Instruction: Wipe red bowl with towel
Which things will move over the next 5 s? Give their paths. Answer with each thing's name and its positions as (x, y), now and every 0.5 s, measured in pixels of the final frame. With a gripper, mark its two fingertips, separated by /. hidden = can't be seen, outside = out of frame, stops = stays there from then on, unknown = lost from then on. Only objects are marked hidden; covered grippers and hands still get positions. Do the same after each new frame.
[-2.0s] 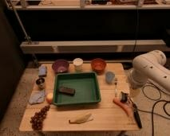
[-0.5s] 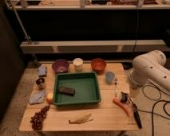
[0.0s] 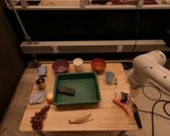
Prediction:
robot's right gripper: (130, 97)/(126, 81) (129, 95)/(125, 80) (114, 91)/(107, 76) (96, 91)/(86, 77) (95, 92)/(86, 77) (85, 88)/(74, 75) (63, 87)/(50, 75) (51, 90)/(36, 78) (50, 89)/(35, 78) (42, 85)/(27, 76) (43, 88)/(29, 81)

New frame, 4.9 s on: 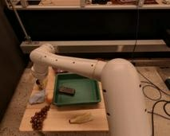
blue-gray towel: (37, 97) (37, 97) (37, 97) (37, 97) (37, 97) (37, 98) (37, 98) (36, 89) (38, 80) (39, 80) (46, 77)
robot's right gripper: (43, 87)/(29, 79) (39, 93)/(24, 86) (37, 101)/(23, 95) (39, 100)/(26, 94) (40, 100)/(28, 93) (37, 99)/(30, 95) (34, 98)/(33, 98) (33, 90)/(32, 90) (35, 79)/(34, 79) (35, 79)/(34, 79) (44, 76)/(43, 75)

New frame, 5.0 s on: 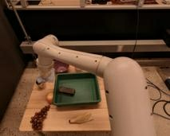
blue-gray towel: (46, 77) (65, 75) (69, 76) (78, 69) (87, 63) (102, 60) (104, 61) stops
robot's right gripper: (44, 76)/(43, 75) (61, 75)/(60, 74) (66, 76)/(65, 75) (68, 74)/(67, 73) (84, 62)/(83, 61) (99, 58)/(99, 57) (102, 59)/(102, 58) stops

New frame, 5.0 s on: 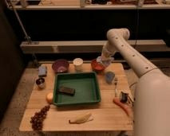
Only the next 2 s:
blue-gray towel: (105, 61) (103, 61) (95, 60) (98, 62) (98, 64)
robot's right gripper: (102, 59)/(102, 58) (101, 59)/(100, 58) (93, 58)/(92, 57) (95, 60)/(95, 59) (95, 62)/(95, 62)

